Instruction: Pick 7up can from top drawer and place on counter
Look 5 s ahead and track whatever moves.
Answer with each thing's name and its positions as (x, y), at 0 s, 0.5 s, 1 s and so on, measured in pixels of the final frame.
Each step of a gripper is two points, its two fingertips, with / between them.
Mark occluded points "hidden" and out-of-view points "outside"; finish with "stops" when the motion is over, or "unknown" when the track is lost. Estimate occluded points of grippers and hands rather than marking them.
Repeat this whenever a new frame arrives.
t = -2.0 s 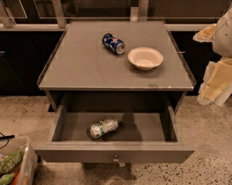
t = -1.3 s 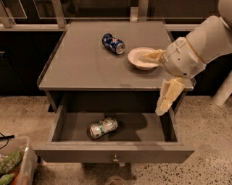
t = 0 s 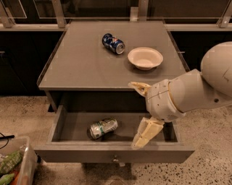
white robot gripper with yellow fingers: (129, 85)/(134, 147) (128, 86)/(132, 148) (124, 94)/(125, 149) (120, 101)/(120, 151) (120, 102)/(119, 151) (123, 96)/(122, 140) (119, 99)/(115, 141) (112, 97)/(107, 138) (109, 96)/(103, 136) (106, 96)/(102, 137) (100, 101)/(101, 141)

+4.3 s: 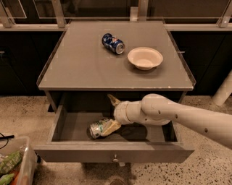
silver and green 7up can: (104, 128) (104, 128) (103, 126) (102, 123) (101, 122) (106, 120) (118, 123) (128, 119) (131, 113) (134, 86) (137, 69)
white robot gripper with yellow fingers: (108, 95)/(102, 135) (102, 100)/(101, 139) (99, 105)/(100, 137) (97, 111)/(97, 132) (96, 113)/(96, 130) (101, 110)/(100, 128) (114, 113)/(110, 132) (125, 107)/(119, 128) (126, 101)/(122, 123) (127, 73)/(126, 97) (127, 55)/(129, 81)

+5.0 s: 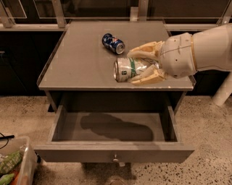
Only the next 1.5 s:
silver and green 7up can: (137, 69) (134, 69) (131, 66) (127, 61)
white robot gripper with yellow fingers: (127, 55)/(129, 81) (126, 57)/(127, 79) (124, 54)/(125, 74) (121, 50)/(123, 69)

